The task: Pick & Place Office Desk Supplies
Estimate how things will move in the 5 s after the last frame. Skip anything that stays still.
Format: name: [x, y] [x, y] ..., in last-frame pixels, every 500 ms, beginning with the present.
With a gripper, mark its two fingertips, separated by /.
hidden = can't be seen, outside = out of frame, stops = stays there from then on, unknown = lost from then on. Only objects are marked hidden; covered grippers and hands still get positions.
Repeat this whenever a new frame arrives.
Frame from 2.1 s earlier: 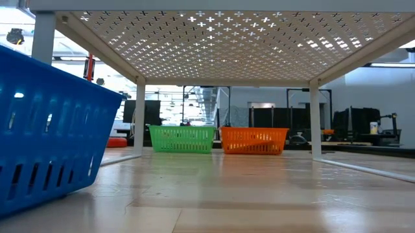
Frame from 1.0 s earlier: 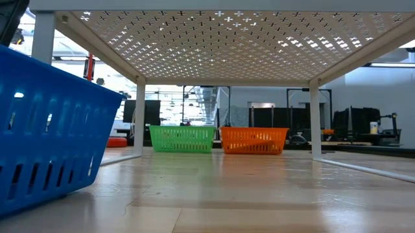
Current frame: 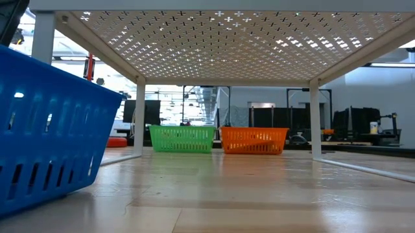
flat tan packet: hidden hidden hidden [187, 104] [190, 110] [198, 124] [203, 130] stops
left gripper: outside outside outside [196, 83]/[193, 82] [195, 96]/[192, 94] [193, 105]/[192, 101] outside outside outside outside outside
right gripper: outside outside outside outside outside outside [300, 134]/[318, 134] [305, 145]/[318, 145] [309, 151]/[315, 151] [300, 132]/[304, 132] outside

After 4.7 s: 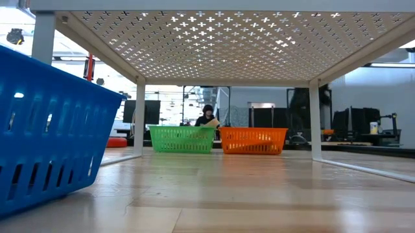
left gripper: outside outside outside outside outside outside [199, 101]/[200, 98] [187, 118]/[188, 116] [185, 100]/[186, 94] outside outside

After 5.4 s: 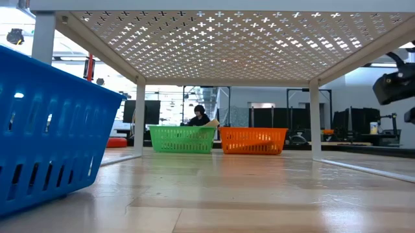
curved tan packet: hidden hidden hidden hidden hidden hidden [263, 74] [247, 88] [216, 101] [194, 116] [184, 129]
left gripper: outside outside outside outside outside outside outside [232, 79]/[230, 77] [215, 82]/[213, 80] [195, 99]/[194, 97] [182, 118]/[183, 116]

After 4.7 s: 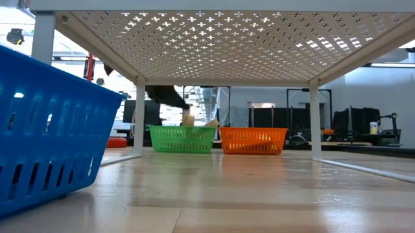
orange plastic basket: [254, 140] [254, 140] [254, 140] [254, 140] [254, 140] [254, 140] [255, 140] [257, 140] [266, 139] [280, 102] [290, 68]
curved tan packet: [187, 125] [183, 132] stops
left gripper: [189, 109]/[189, 106] [177, 122]/[179, 119] [163, 97]/[165, 93] outside outside outside outside outside outside outside outside
right gripper: outside outside outside outside outside [280, 104]/[286, 107] [279, 114]/[284, 117] [278, 127]/[282, 129] [278, 131]/[282, 131] outside outside

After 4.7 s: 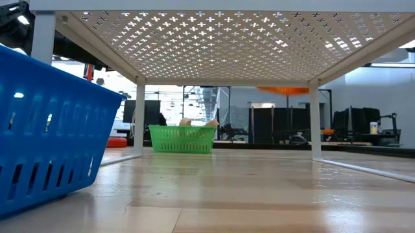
orange plastic basket: [285, 78] [293, 61] [300, 44] [308, 34] [316, 35] [321, 36] stops
right gripper: outside outside outside outside outside outside outside [215, 90]/[221, 95] [208, 113]/[215, 116] [211, 127]/[216, 128] [213, 130]/[217, 130]

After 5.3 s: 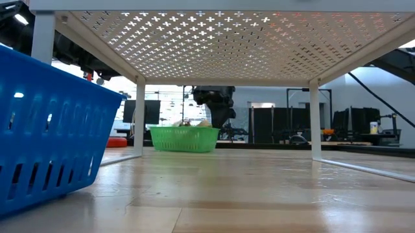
green plastic basket: [185, 138] hidden [198, 34] [197, 33] [195, 32] [194, 32] [197, 33] [200, 35] stops

